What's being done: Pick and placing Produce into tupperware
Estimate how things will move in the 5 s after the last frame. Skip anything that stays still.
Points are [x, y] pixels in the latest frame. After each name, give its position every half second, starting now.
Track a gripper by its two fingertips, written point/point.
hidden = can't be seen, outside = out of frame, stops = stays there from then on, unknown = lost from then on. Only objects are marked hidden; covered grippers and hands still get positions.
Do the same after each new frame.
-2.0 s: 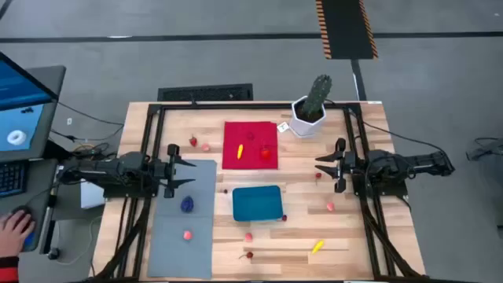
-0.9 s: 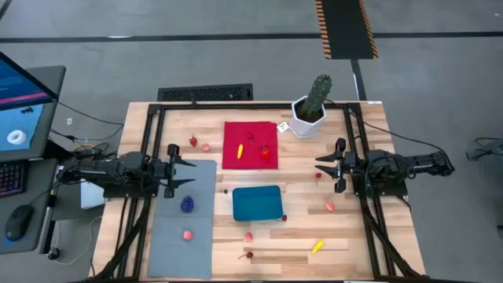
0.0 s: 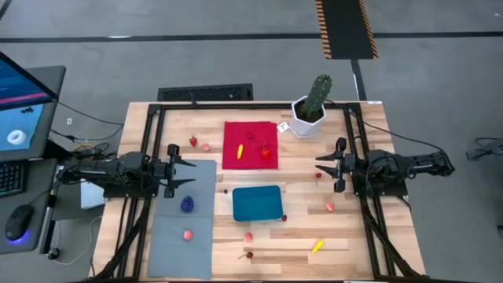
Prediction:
robot's left gripper: [197, 167]/[196, 179] [197, 167]/[196, 179] [193, 159]/[192, 170] [194, 157]/[193, 168] [194, 152]/[194, 162] [194, 150]/[195, 159] [195, 152]/[196, 161] stops
robot's right gripper: [315, 166]/[316, 159] [317, 164]/[316, 158] [318, 164]/[317, 158] [312, 168]/[313, 163] [313, 172]/[317, 169] [313, 182]/[317, 180] [315, 184]/[319, 181] stops

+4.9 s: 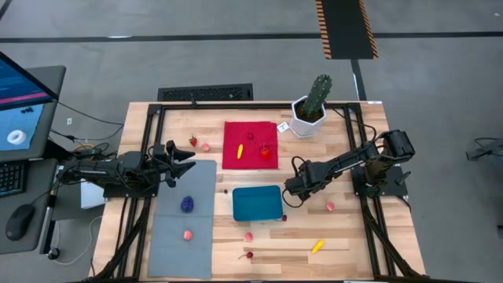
dark red cherry: hidden hidden hidden hidden hidden [277, 171] hidden hidden hidden [253, 197] [252, 198]
robot's left gripper: [196, 154]/[196, 163] [196, 156]/[196, 165] [196, 156]/[196, 165] [196, 156]/[196, 164] [196, 155]/[196, 164] [195, 153]/[196, 161] [194, 148]/[195, 156] [194, 148]/[195, 156] [193, 147]/[195, 155] [193, 147]/[195, 155] [191, 142]/[194, 150]
robot's right gripper: [317, 183]/[321, 181] [317, 183]/[321, 180] [318, 184]/[322, 181] [318, 184]/[319, 183] [308, 178]/[308, 178] [281, 171]/[281, 171] [267, 210]/[267, 210] [261, 201]/[261, 201] [264, 201]/[264, 200] [265, 199]/[265, 198] [262, 196]/[262, 194]

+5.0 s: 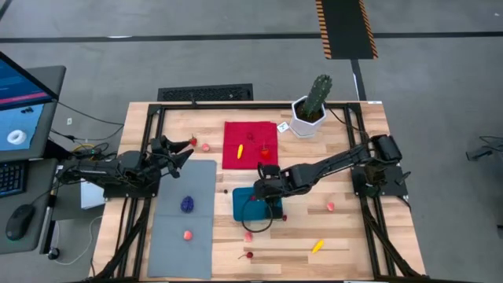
robot's left gripper: [191, 142]/[194, 150] [193, 147]/[195, 156] [193, 148]/[195, 157] [194, 148]/[196, 157] [193, 147]/[195, 156] [193, 149]/[194, 156] [192, 155]/[190, 164] [195, 169]/[197, 176] [185, 186]/[192, 189] [181, 199]/[190, 202] [182, 201]/[191, 204]
robot's right gripper: [262, 196]/[262, 194] [274, 173]/[275, 170] [307, 180]/[307, 177] [316, 194]/[316, 192] [316, 189]/[316, 187] [313, 170]/[313, 167] [311, 165]/[311, 163] [310, 167]/[311, 165] stops

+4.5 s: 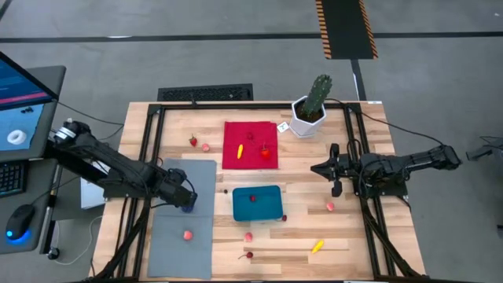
purple grape bunch: [187, 204] hidden hidden hidden hidden hidden hidden hidden [185, 163] [183, 163] [190, 181]
robot's left gripper: [181, 199]/[190, 202] [182, 201]/[191, 204] [181, 202]/[191, 204] [183, 206]/[193, 209] [186, 204]/[195, 208] [188, 200]/[196, 204] [202, 184]/[209, 191] [207, 175]/[211, 185] [184, 161]/[188, 172] [181, 159]/[183, 167] [192, 181]/[190, 190]

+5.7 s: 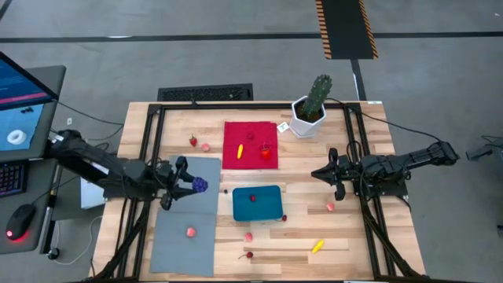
dark red cherry: [252, 198] [252, 198] [252, 198] [252, 198] [252, 198] [262, 202] [270, 205] [274, 207] stops
purple grape bunch: [200, 185] [211, 186] [233, 189] [244, 195] [246, 197] [250, 207] [253, 213] stops
robot's left gripper: [202, 182]/[199, 191] [213, 183]/[210, 191] [234, 188]/[232, 196] [243, 193]/[243, 201] [245, 194]/[244, 204] [246, 191]/[245, 203] [236, 175]/[236, 188] [208, 168]/[206, 182] [197, 171]/[193, 185] [198, 164]/[196, 178] [198, 168]/[196, 182]

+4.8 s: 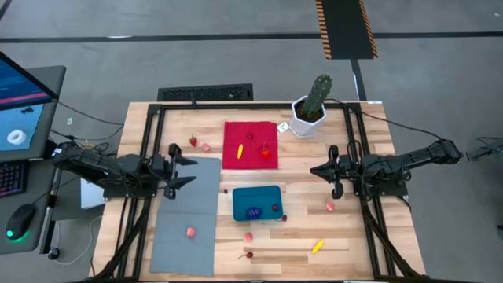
small pink peach: [330, 207] [330, 207] hidden hidden hidden hidden hidden hidden hidden hidden [288, 186]
robot's right gripper: [310, 172]/[310, 170] [312, 171]/[312, 168] [317, 171]/[317, 169] [322, 191]/[324, 186] [328, 205]/[332, 199] [330, 209]/[336, 200] [327, 210]/[333, 201] [327, 211]/[333, 202] [330, 209]/[334, 203] [314, 209]/[317, 204] [290, 197]/[290, 191]

